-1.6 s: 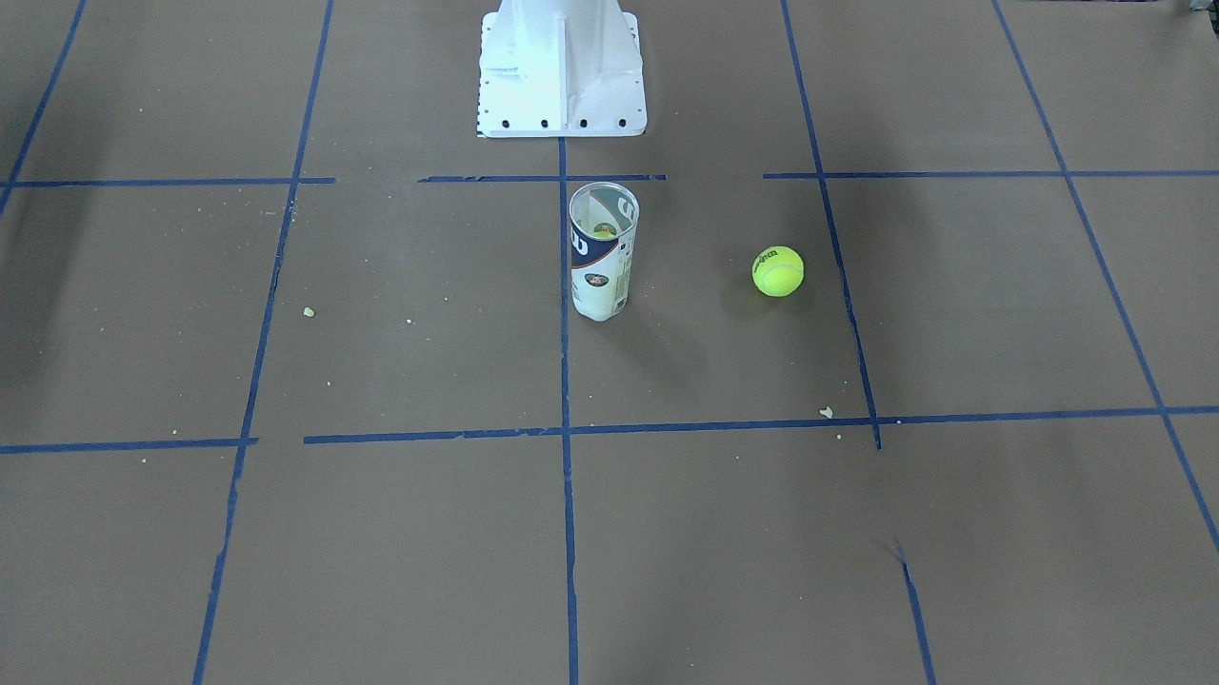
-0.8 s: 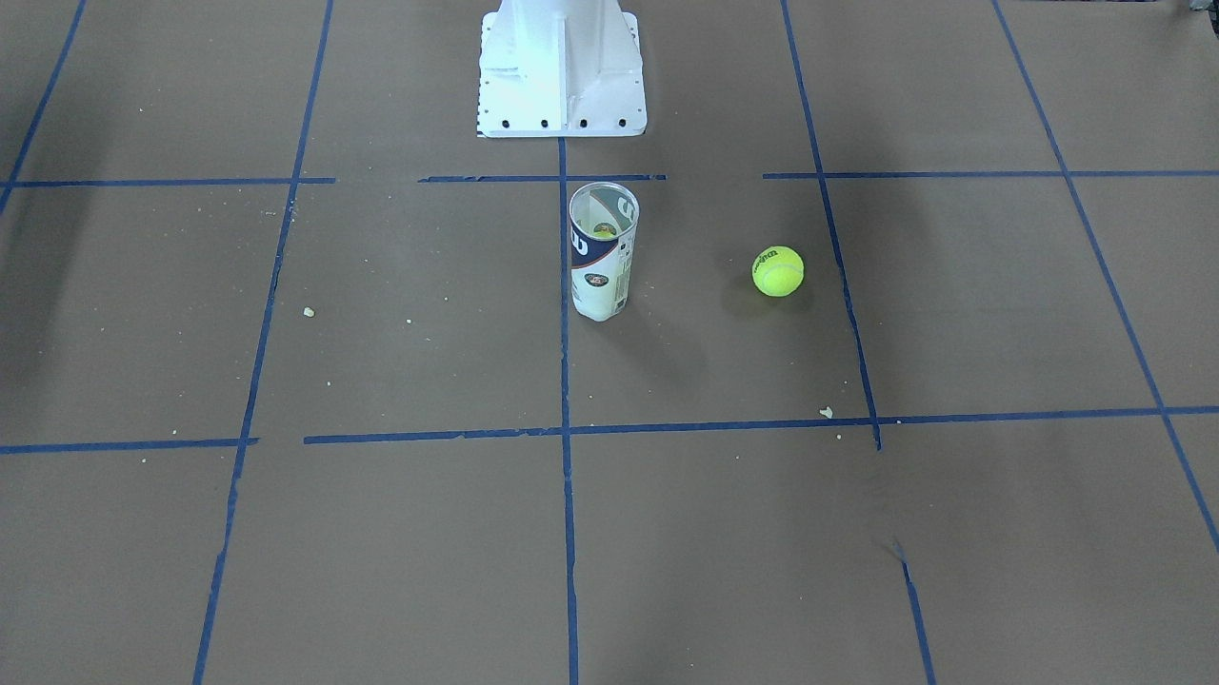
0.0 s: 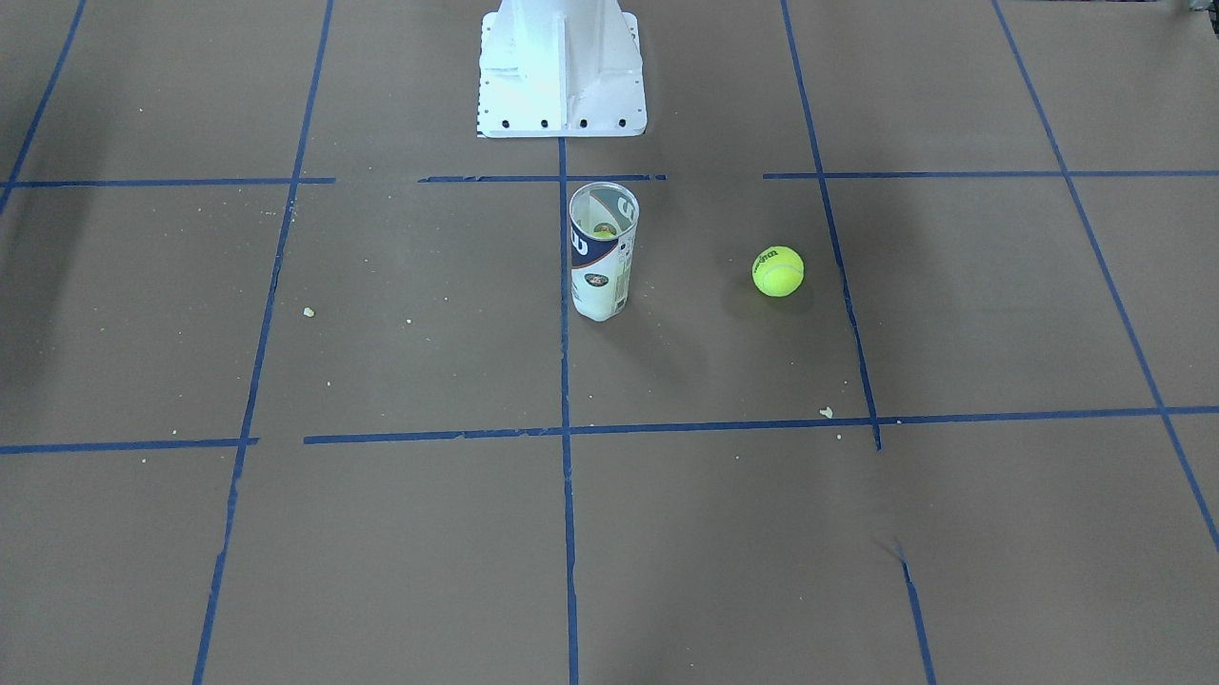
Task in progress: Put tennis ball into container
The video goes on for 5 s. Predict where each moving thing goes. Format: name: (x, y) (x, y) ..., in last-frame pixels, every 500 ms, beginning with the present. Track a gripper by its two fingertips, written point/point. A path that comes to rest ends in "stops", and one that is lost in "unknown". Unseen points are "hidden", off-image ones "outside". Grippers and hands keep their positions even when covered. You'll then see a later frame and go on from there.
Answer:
yellow tennis ball: (777, 272) (777, 272) (777, 272) (777, 272) (777, 272) (777, 272) (777, 272) (778, 261) (780, 246) (746, 217) (700, 185)
black robot gripper: outside outside (865, 286)/(941, 294) (794, 272)/(865, 274) (752, 267)/(820, 264) (752, 272)/(818, 267) (749, 274)/(813, 268) (751, 263)/(811, 257) (754, 248)/(810, 240) (717, 221)/(776, 211) (668, 190)/(731, 178)

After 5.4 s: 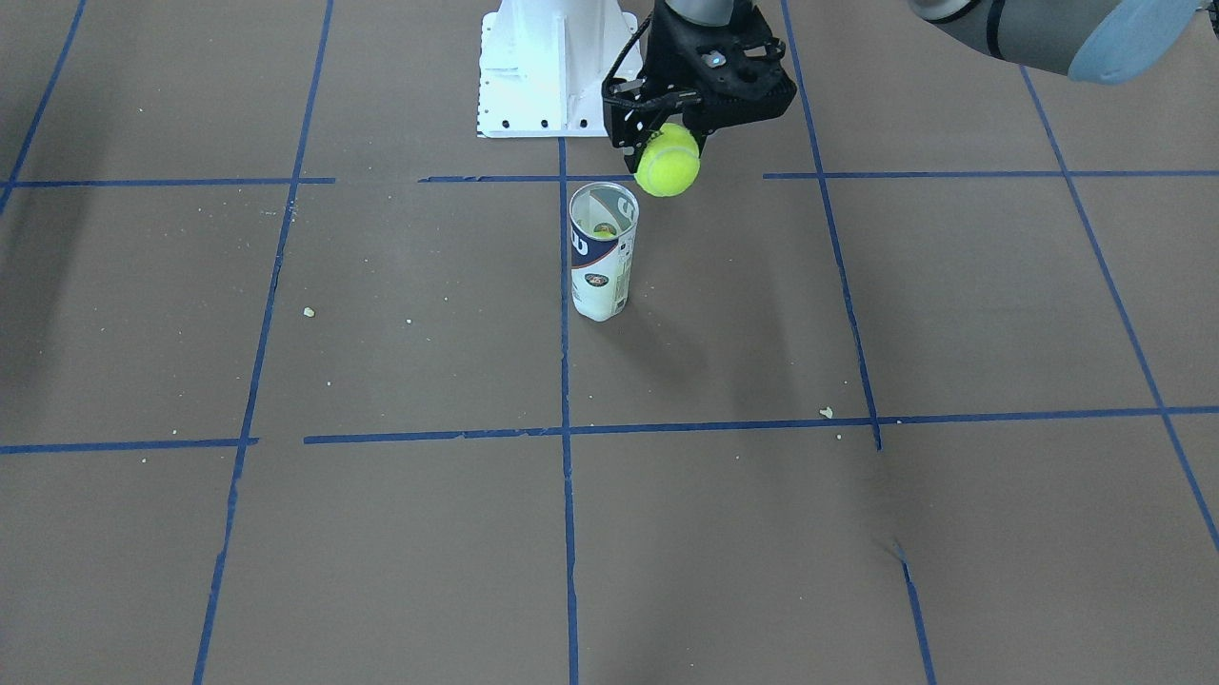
yellow tennis ball: (667, 162) (639, 174) (611, 186) (604, 215) (604, 225) stops
black robot gripper: (632, 167)/(699, 154) (606, 179)/(672, 167) (579, 190)/(645, 180) (566, 191)/(647, 180) (683, 206)/(773, 202) (853, 230)/(948, 234) (985, 247)/(1084, 259) outside outside outside outside

